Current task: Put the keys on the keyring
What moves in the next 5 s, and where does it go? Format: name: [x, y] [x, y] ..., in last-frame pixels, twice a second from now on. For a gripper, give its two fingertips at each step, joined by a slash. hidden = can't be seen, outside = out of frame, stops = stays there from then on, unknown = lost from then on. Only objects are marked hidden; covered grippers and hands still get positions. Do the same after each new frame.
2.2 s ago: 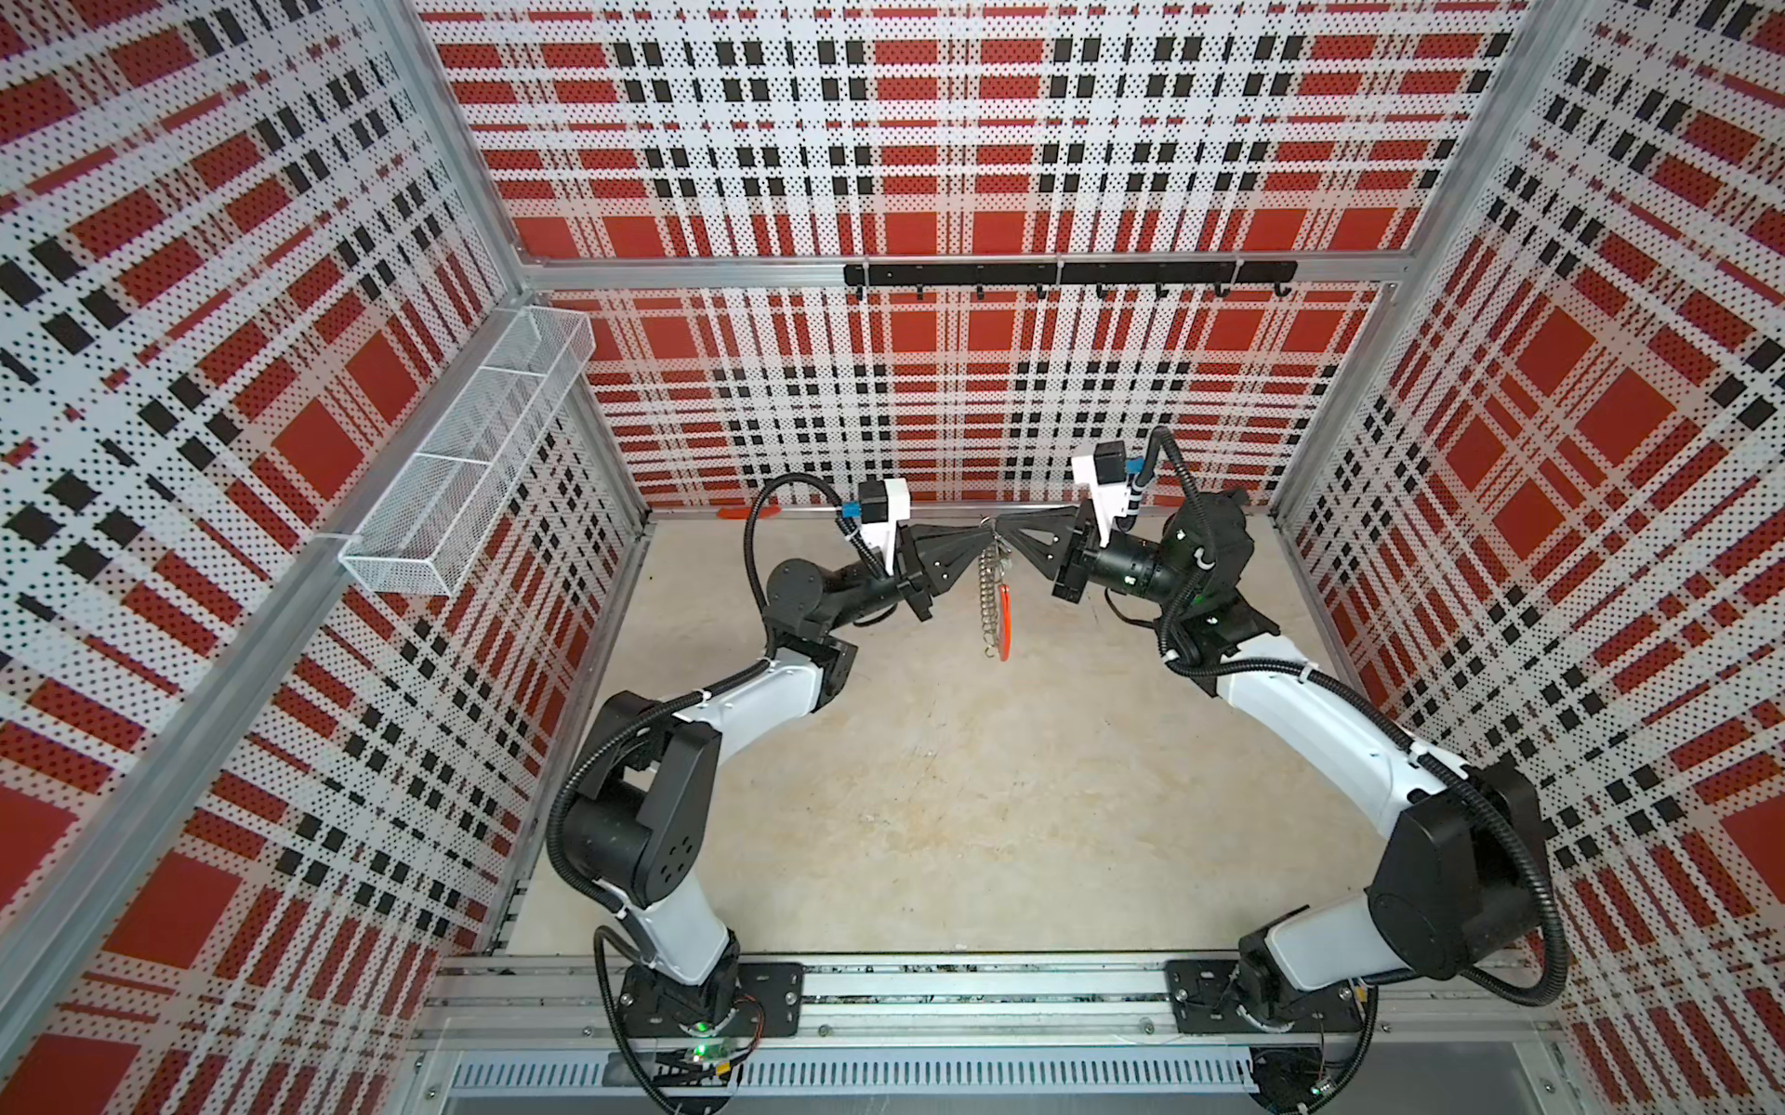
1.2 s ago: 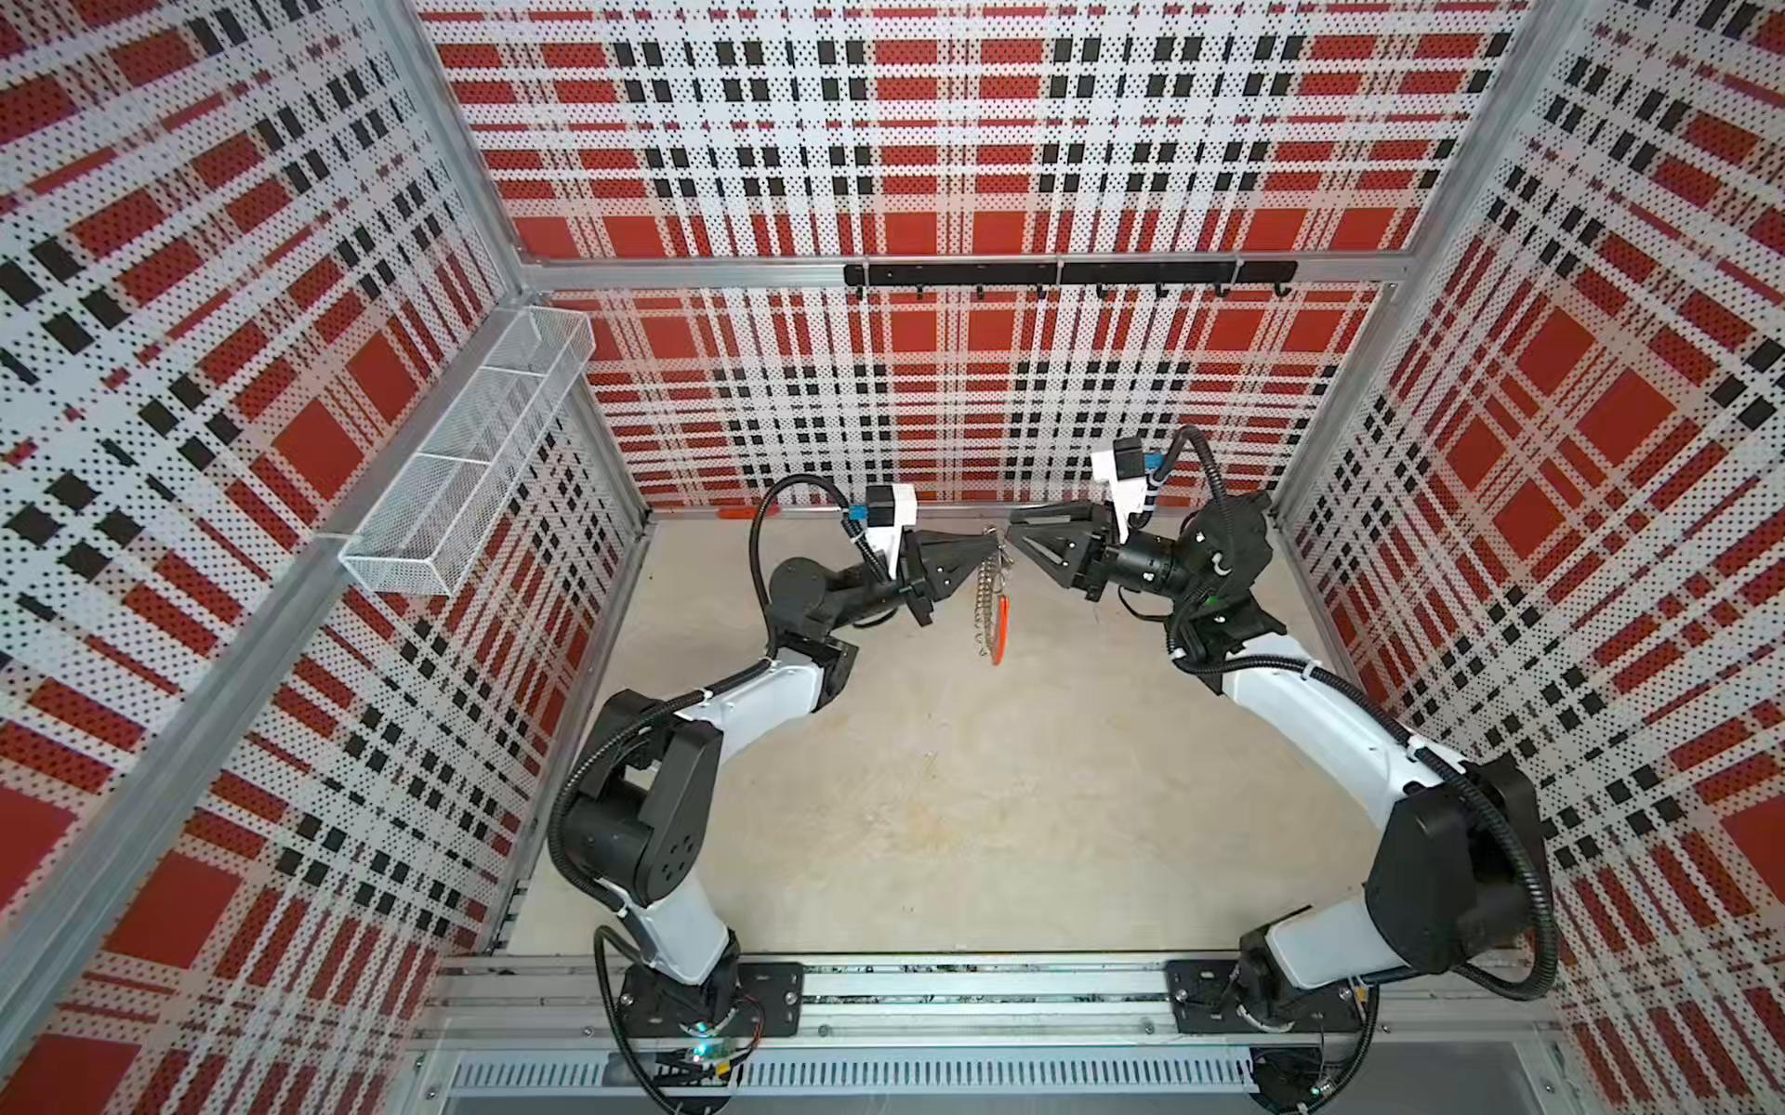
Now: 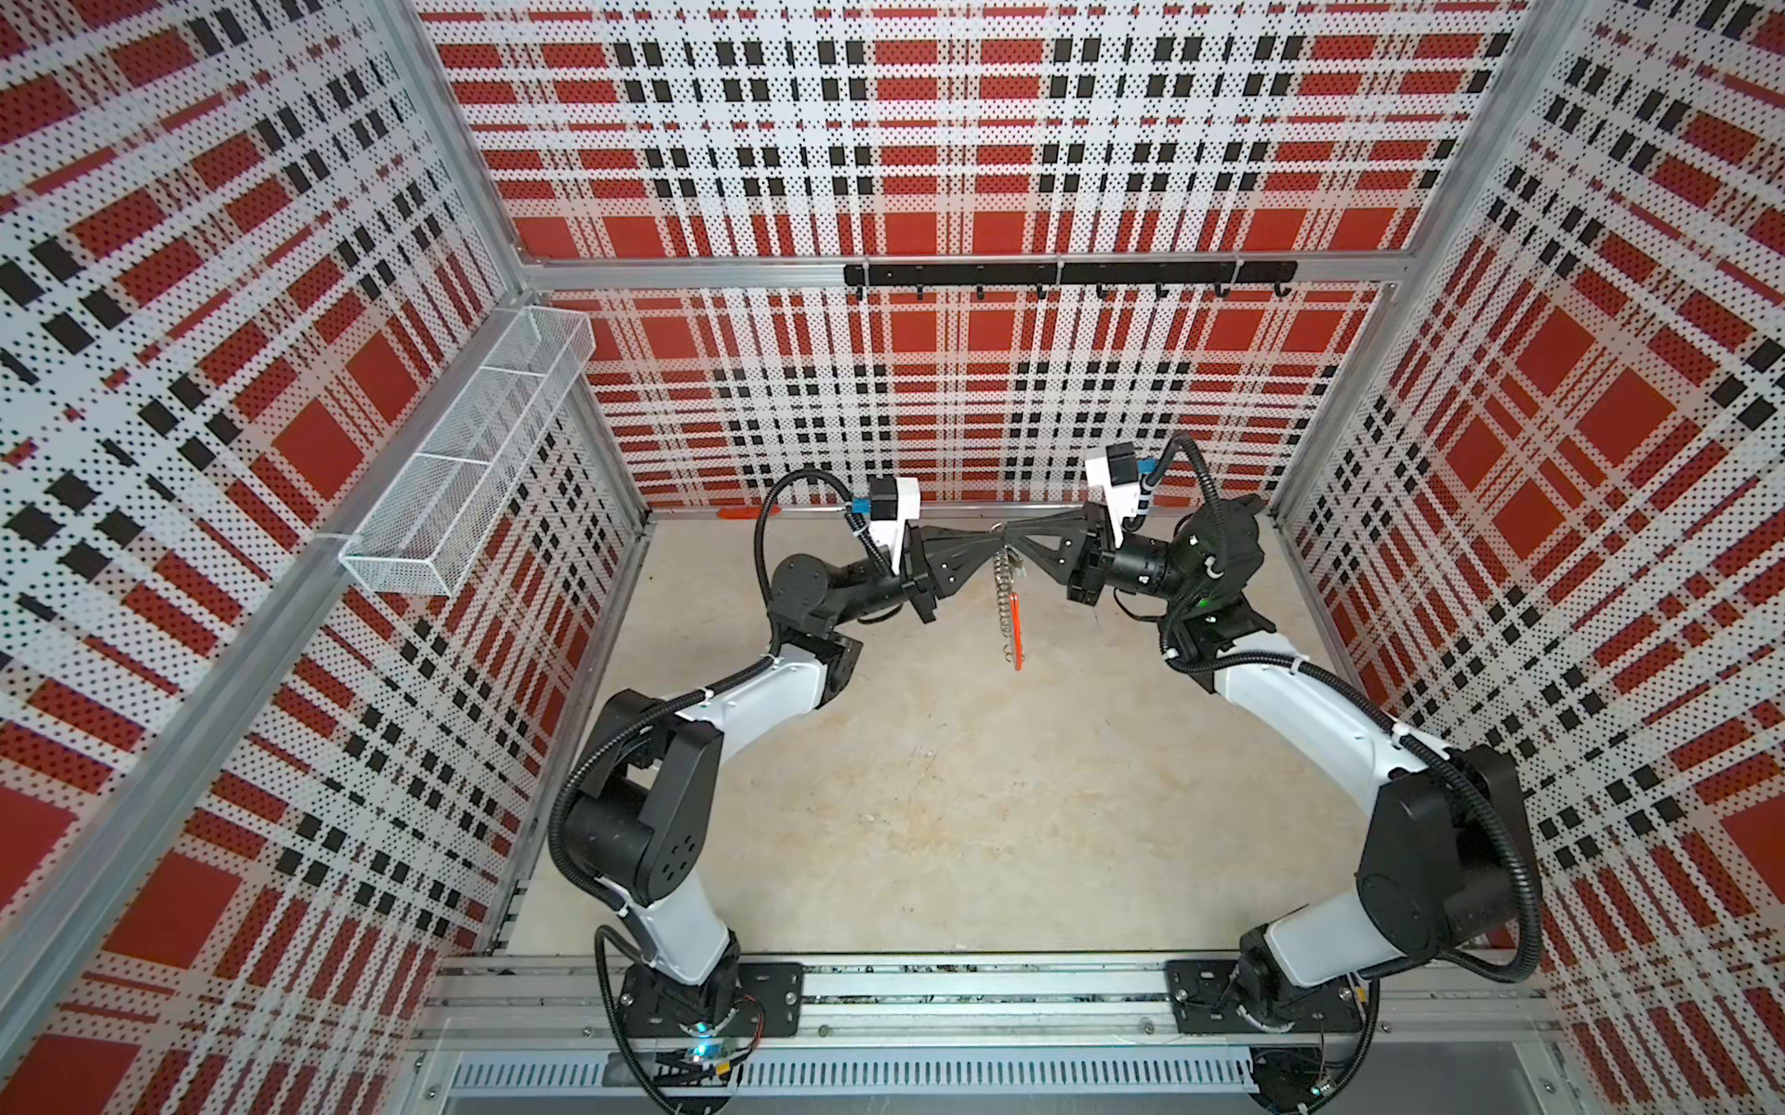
robot's right gripper: [1005, 533]/[1005, 532] [1018, 537]/[1019, 536] [1017, 558]/[1018, 556] [1016, 563]/[1016, 562] [1014, 565]/[1015, 563] [1012, 560]/[1013, 558] [1055, 530]/[1071, 515] [1013, 543]/[1020, 528] [1016, 543]/[1023, 525] [1024, 553]/[1030, 532] [1011, 542]/[1012, 540]

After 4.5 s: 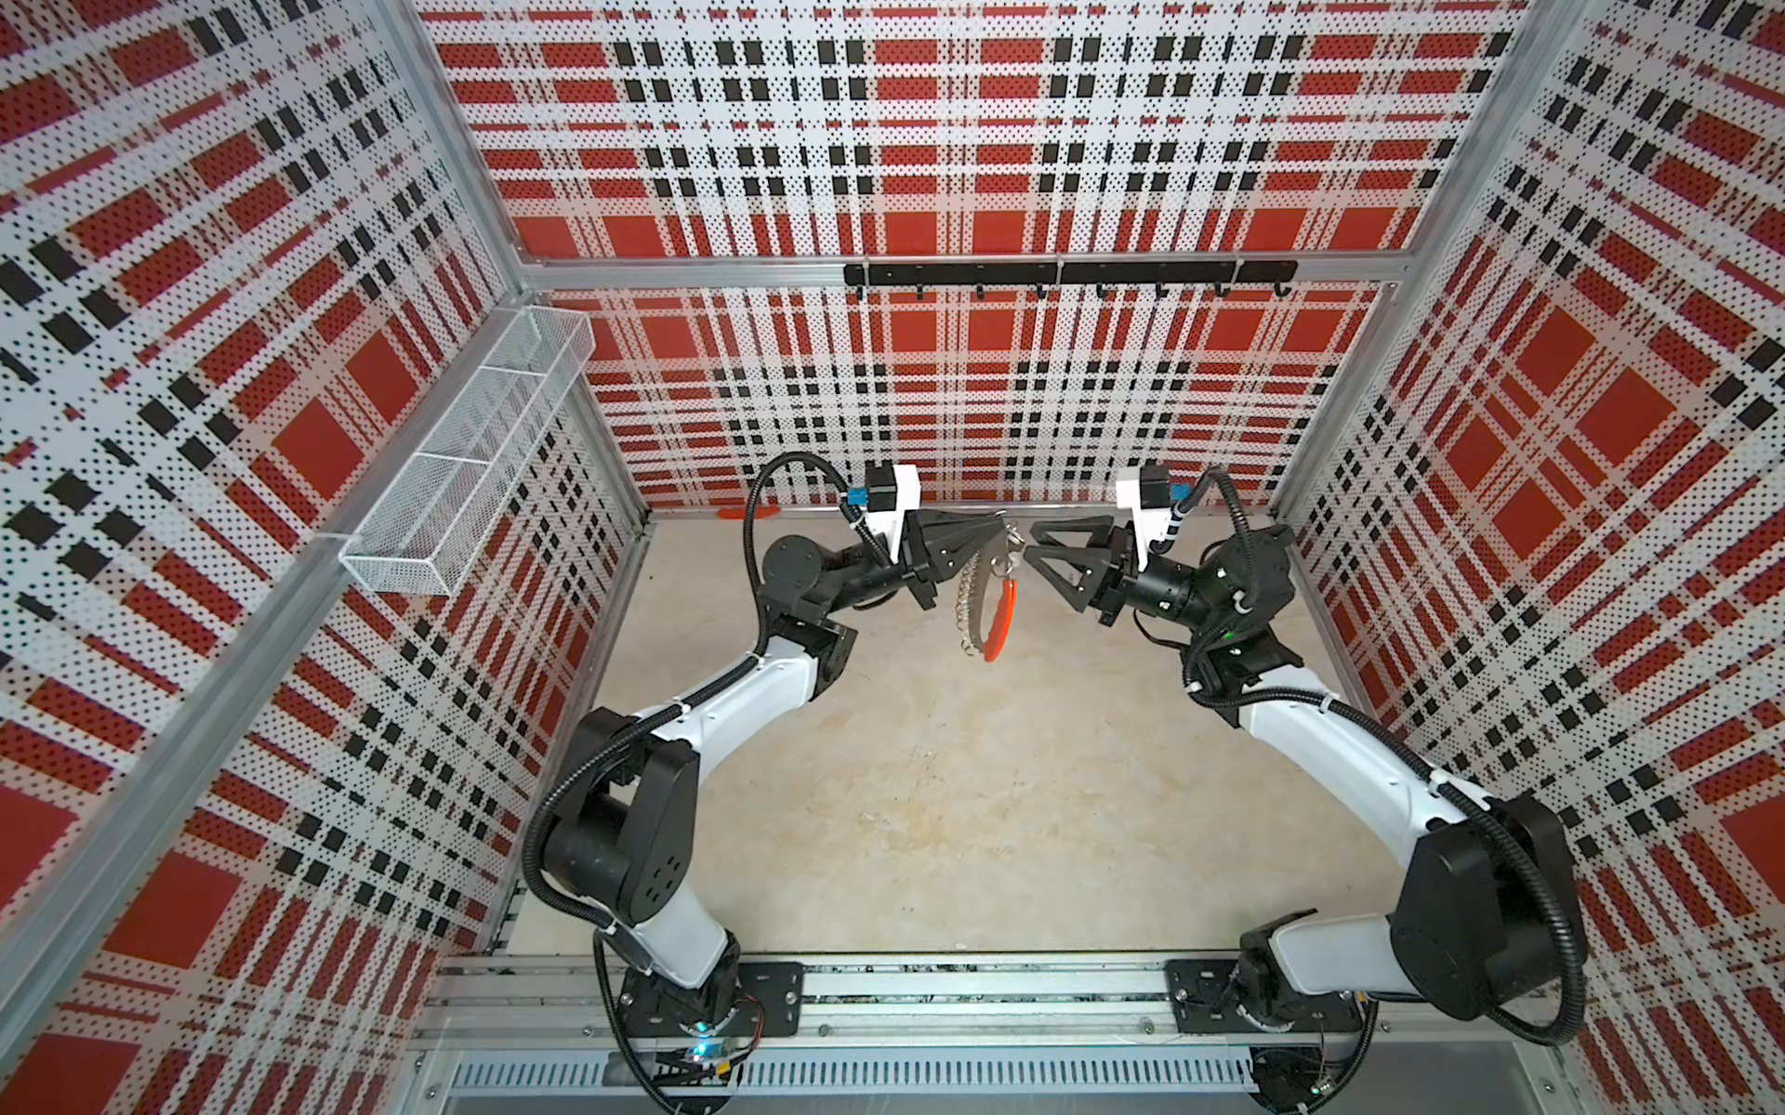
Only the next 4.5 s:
metal keyring plate with red handle: [987, 597] [999, 598] [1001, 597] [1017, 608] [1097, 632] [1092, 687] [1083, 701] stops
small silver key: [1018, 535] [1026, 540] [1029, 549] [1021, 581] [1089, 604] [1062, 679] [1047, 700] stops
robot's left gripper: [998, 521]/[998, 522] [999, 523]/[999, 524] [999, 534]/[999, 535] [1003, 548]/[1003, 549] [1102, 569]/[1102, 570] [1042, 673]/[1046, 678] [893, 581]/[958, 603] [723, 660]/[794, 652] [660, 672]/[730, 649] [674, 666]/[745, 646]
robot's right gripper: [1024, 553]/[1030, 532] [1011, 542]/[1012, 540] [1033, 546]/[1034, 544] [1062, 577]/[1086, 561] [1180, 595]/[1215, 603] [1167, 593]/[1201, 601] [1191, 610]/[1230, 621] [1185, 645]/[1231, 650] [1184, 647]/[1254, 658] [1177, 643]/[1248, 651]

